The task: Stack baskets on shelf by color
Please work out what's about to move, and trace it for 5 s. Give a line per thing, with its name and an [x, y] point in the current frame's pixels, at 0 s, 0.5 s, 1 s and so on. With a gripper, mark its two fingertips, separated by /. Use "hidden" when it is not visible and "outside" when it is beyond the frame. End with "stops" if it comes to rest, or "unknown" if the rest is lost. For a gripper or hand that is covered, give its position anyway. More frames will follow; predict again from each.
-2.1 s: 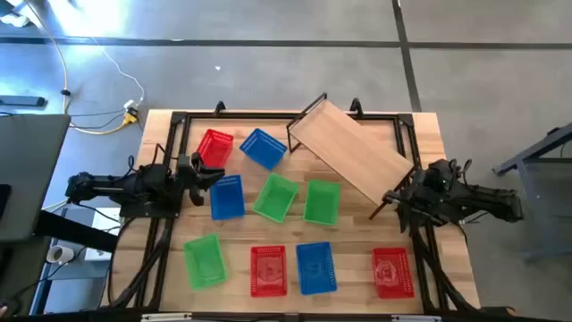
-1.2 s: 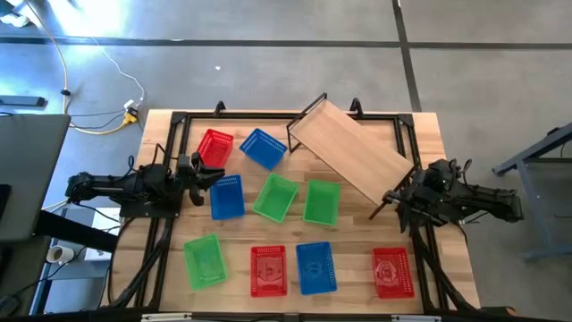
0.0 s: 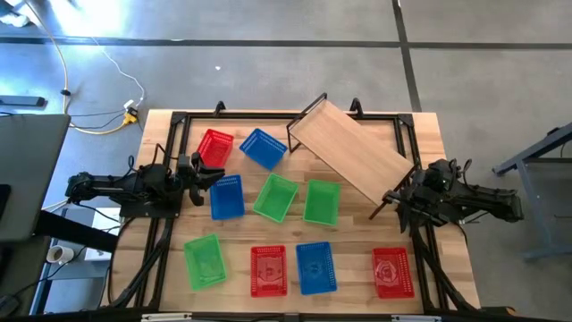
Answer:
robot's right gripper: [410, 236]/[404, 233] [410, 236]/[404, 233] [410, 236]/[404, 233] [398, 227]/[392, 223] [392, 214]/[387, 211] [408, 203]/[401, 200] [389, 172]/[385, 169] [350, 167]/[349, 167] [322, 193]/[324, 193] [313, 219]/[317, 219] [309, 230]/[313, 230]

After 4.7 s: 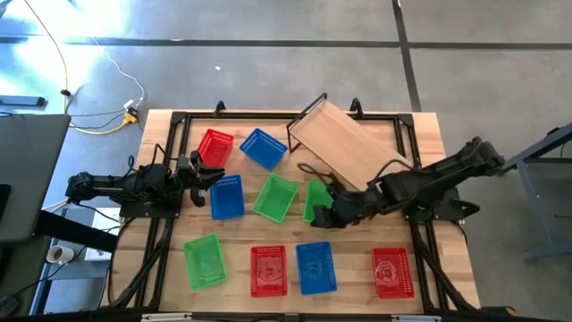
green plastic basket: [322, 202] [322, 202] [322, 202] [322, 202] [323, 202] [323, 203] [324, 204] [317, 209] [313, 210] [307, 200] [323, 183]
robot's right gripper: [311, 226]/[315, 226] [311, 228]/[315, 227] [311, 232]/[314, 228] [314, 233]/[315, 225] [313, 228]/[315, 220] [319, 227]/[321, 220] [321, 228]/[321, 227] [313, 229]/[313, 229] [308, 230]/[308, 229] [304, 223]/[304, 223] [327, 194]/[327, 194]

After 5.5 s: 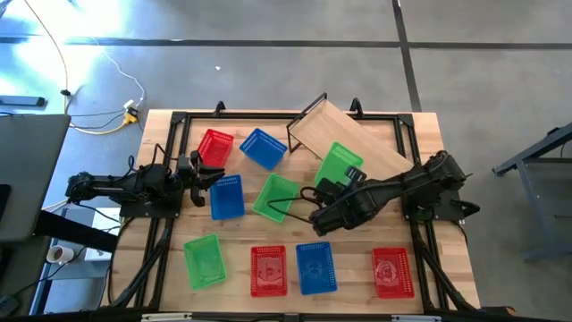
green plastic basket: [339, 166] [354, 166] [369, 165] [383, 165] stops
robot's left gripper: [225, 171]/[225, 174] [225, 171]/[225, 174] [225, 171]/[225, 174] [225, 171]/[225, 174] [225, 171]/[225, 174] [225, 171]/[225, 174] [225, 171]/[225, 174] [225, 171]/[225, 174] [220, 164]/[220, 167] [220, 158]/[221, 161] [223, 174]/[225, 175]
robot's right gripper: [333, 191]/[333, 191] [360, 188]/[360, 188] [362, 179]/[362, 179] [375, 185]/[375, 185] [375, 184]/[376, 184] [374, 187]/[377, 184] [372, 184]/[376, 181] [368, 177]/[371, 174] [363, 166]/[367, 164] [362, 166]/[365, 163] [376, 154]/[380, 151]

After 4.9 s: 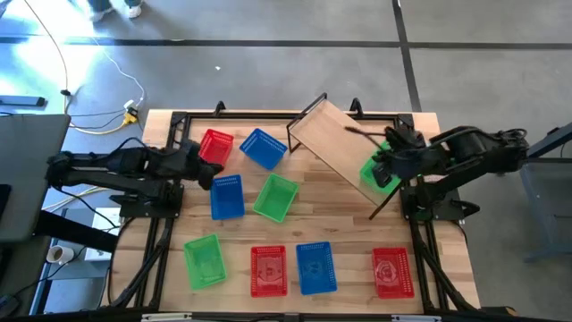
blue plastic basket: [227, 197] [227, 197] [227, 197] [227, 197] [227, 197] [227, 197] [226, 198] [237, 195] [247, 181] [256, 141] [261, 112]
robot's left gripper: [223, 168]/[224, 170] [211, 185]/[214, 185] [207, 190]/[210, 190] [206, 192]/[210, 192] [204, 194]/[211, 194] [208, 198]/[215, 198] [211, 198]/[212, 198] [225, 191]/[225, 191] [238, 169]/[238, 169] [246, 132]/[246, 132] [249, 100]/[250, 101]
robot's right gripper: [373, 157]/[377, 154] [381, 152]/[384, 148] [380, 152]/[383, 149] [380, 153]/[383, 149] [380, 153]/[383, 149] [380, 153]/[383, 149] [380, 153]/[383, 149] [379, 153]/[382, 149] [378, 152]/[381, 148] [372, 139]/[376, 136] [368, 107]/[372, 104]

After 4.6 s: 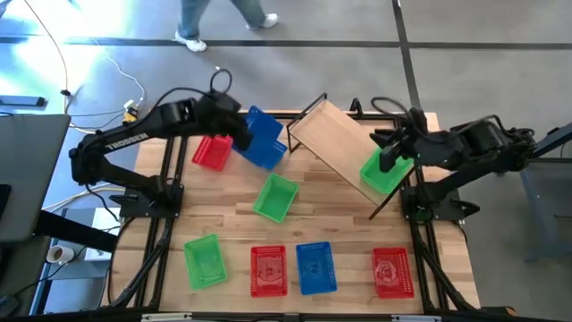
blue plastic basket: [257, 132] [262, 107] [266, 123] [283, 130] [294, 128] [303, 123] [307, 122] [308, 121] [308, 121] [310, 125] [311, 126]
robot's left gripper: [247, 123]/[247, 123] [249, 99]/[249, 99] [256, 113]/[256, 113] [274, 122]/[274, 122] [288, 107]/[288, 107] [296, 113]/[296, 113] [299, 113]/[299, 114] [300, 111]/[301, 111] [300, 110]/[300, 111] [297, 105]/[300, 109] [287, 112]/[288, 116]
robot's right gripper: [370, 134]/[373, 131] [364, 105]/[368, 102] [332, 115]/[336, 112] [317, 120]/[320, 116] stops

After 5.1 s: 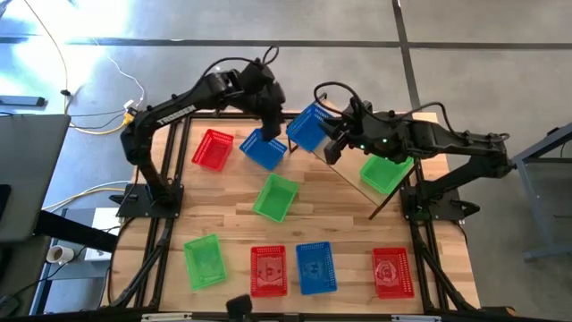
robot's left gripper: [282, 119]/[283, 123] [288, 148]/[287, 153] [293, 148]/[293, 153] [300, 141]/[301, 146] [298, 137]/[300, 141] [290, 142]/[291, 147] [272, 142]/[273, 147] [257, 145]/[259, 150] [231, 156]/[233, 160] [213, 164]/[213, 169] [208, 165]/[208, 170]
robot's right gripper: [320, 123]/[323, 119] [338, 110]/[342, 107] [339, 111]/[343, 108] [339, 111]/[343, 108] [339, 111]/[343, 108] [336, 118]/[339, 115] [336, 129]/[339, 126] [334, 136]/[336, 133] stops

